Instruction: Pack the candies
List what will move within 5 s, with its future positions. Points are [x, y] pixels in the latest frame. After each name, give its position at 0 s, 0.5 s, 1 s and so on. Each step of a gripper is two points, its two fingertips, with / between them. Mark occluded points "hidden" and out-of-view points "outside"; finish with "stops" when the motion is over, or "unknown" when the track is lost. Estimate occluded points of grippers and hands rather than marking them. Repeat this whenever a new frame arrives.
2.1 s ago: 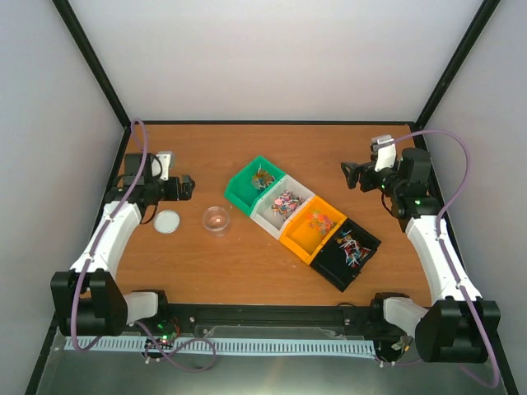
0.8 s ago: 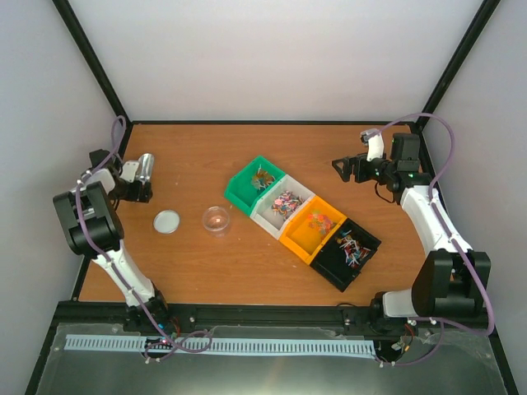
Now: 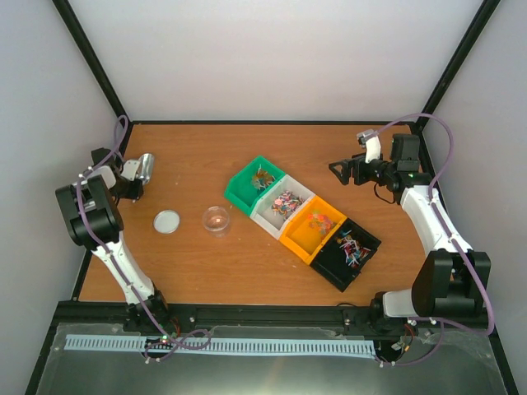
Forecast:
metal scoop: [145, 170] [147, 166] [202, 170] [245, 214] [265, 235] [266, 238] [268, 233] [270, 221] [271, 217] [271, 217] [268, 212]
robot's left gripper: [134, 192]/[142, 193] [142, 188]/[144, 188] [187, 189]/[188, 191] [232, 229]/[232, 232] [241, 242]/[241, 244] [242, 241]/[242, 244] [238, 217]/[241, 245] [247, 210]/[248, 231] [250, 214]/[251, 223] [249, 210]/[250, 221] [249, 214]/[249, 216]
robot's right gripper: [331, 166]/[353, 158] [329, 168]/[350, 159] [328, 154]/[346, 139] [291, 180]/[297, 164] [267, 215]/[268, 200] [271, 229]/[271, 221] [274, 224]/[274, 223] [275, 212]/[275, 212] [276, 206]/[276, 206] stops

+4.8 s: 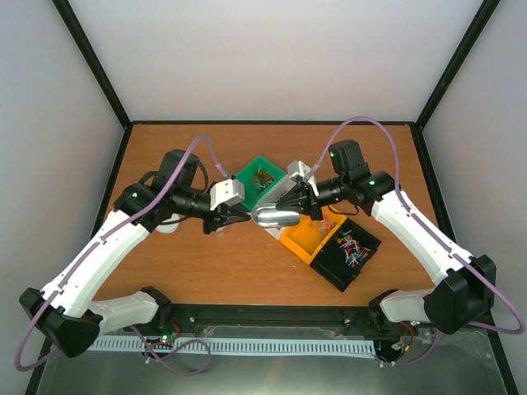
metal scoop: [271, 216] [262, 205] [245, 194] [242, 190] [243, 187] [246, 183] [253, 179] [256, 177] [255, 181] [252, 177] [248, 174]
robot's left gripper: [249, 213]/[249, 217] [242, 206]/[243, 208] [231, 197]/[233, 199] [233, 184]/[235, 186] [234, 185]/[235, 187] [233, 185]/[235, 187] [242, 182]/[243, 184] [245, 179]/[247, 181] [247, 187]/[248, 188] [240, 181]/[242, 182] [237, 183]/[239, 184]
robot's right gripper: [277, 207]/[277, 206] [286, 197]/[292, 176] [294, 189]/[309, 174] [296, 194]/[308, 181] [299, 188]/[304, 184] [300, 186]/[302, 185] [300, 187]/[301, 185] [300, 186]/[302, 185] [301, 187]/[303, 186] [303, 187]/[305, 186] [306, 187]/[308, 186]

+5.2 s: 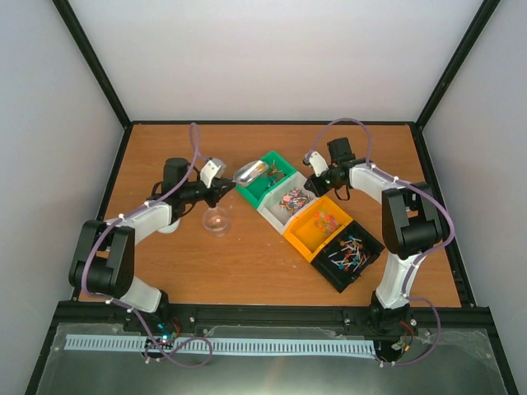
metal scoop: [247, 174] [217, 175] [206, 207] [198, 218] [193, 217] [190, 215] [197, 200] [228, 189] [247, 183] [252, 181] [255, 182]
orange popsicle candy: [256, 171] [223, 176] [212, 208] [205, 218] [208, 218] [215, 219] stops
robot's left gripper: [233, 182]/[234, 184] [201, 184]/[203, 185] [187, 217]/[188, 219] [180, 222]/[181, 224] [179, 222]/[180, 224] [175, 217]/[177, 219] [182, 203]/[183, 205] [225, 179]/[227, 181] [244, 184]/[245, 185] [248, 182]/[249, 184] [250, 183]/[252, 185]

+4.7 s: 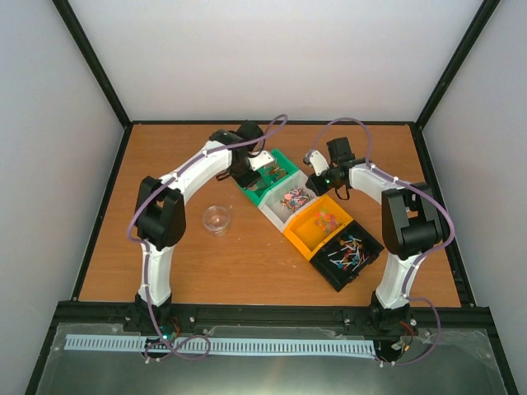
metal scoop: [254, 181] [256, 182] [259, 182] [268, 177] [270, 178] [266, 180] [264, 181] [262, 175] [253, 164] [221, 188] [199, 213]
joined four-colour candy bins: [308, 219] [308, 218] [307, 218] [307, 218] [308, 219] [308, 220] [308, 220] [308, 220] [308, 220] [303, 218] [296, 215]
robot's left gripper: [250, 183]/[251, 185] [250, 184]/[252, 185] [251, 184]/[252, 186] [265, 179]/[266, 181] [264, 186]/[265, 187] [259, 189]/[260, 191] [254, 190]/[256, 191] [250, 184]/[251, 185] [241, 173]/[242, 175] [206, 194]/[207, 196] [182, 220]/[183, 222]
robot's right gripper: [307, 186]/[308, 185] [307, 186]/[309, 185] [307, 185]/[308, 184] [306, 186]/[308, 185] [307, 186]/[308, 185] [306, 187]/[308, 186] [306, 187]/[308, 186] [306, 187]/[308, 186] [306, 186]/[308, 185] [304, 184]/[305, 184] [296, 183]/[298, 181]

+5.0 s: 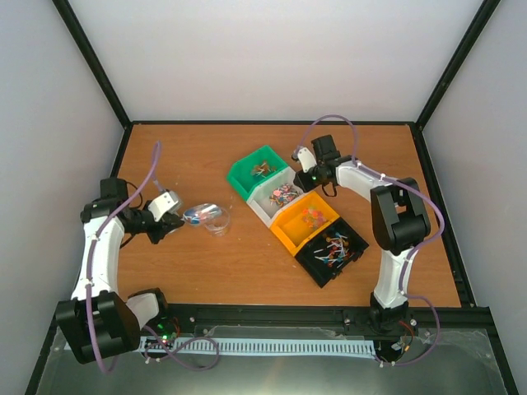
metal scoop: [198, 215] [195, 218] [190, 217] [187, 217] [192, 217] [225, 201] [255, 187] [254, 195] [260, 201] [271, 199] [277, 196]
robot's left gripper: [181, 221]/[182, 223] [179, 226]/[180, 228] [176, 222]/[177, 224] [172, 221]/[173, 223] [175, 222]/[177, 224] [201, 203]/[202, 205] [245, 185]/[246, 187] [249, 190]/[250, 192] [252, 199]/[253, 201] [267, 201]/[268, 203] [269, 204]/[270, 206]
robot's right gripper: [295, 183]/[299, 181] [289, 188]/[303, 180] [294, 178]/[311, 168] [308, 183]/[325, 173] [313, 200]/[328, 191] [315, 206]/[326, 199] [312, 212]/[321, 205] [310, 211]/[316, 207] [313, 207]/[315, 206] [314, 206]/[316, 205] [320, 203]/[322, 202]

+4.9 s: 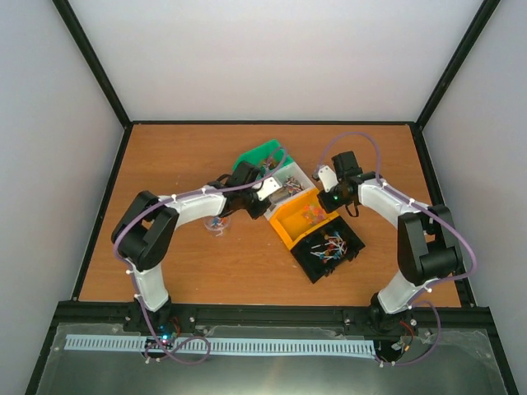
metal scoop: [278, 196] [275, 198] [274, 199] [272, 194] [269, 186] [246, 184] [213, 205] [201, 215] [197, 218] [193, 214] [192, 210]
robot's left gripper: [270, 204]/[271, 205] [267, 206]/[268, 208] [264, 207]/[266, 209] [261, 205]/[262, 206] [255, 195]/[256, 196] [231, 190]/[232, 192] [193, 213]/[194, 215] [184, 221]/[185, 223] [183, 221]/[184, 223] [179, 216]/[180, 218] [177, 213]/[178, 215]

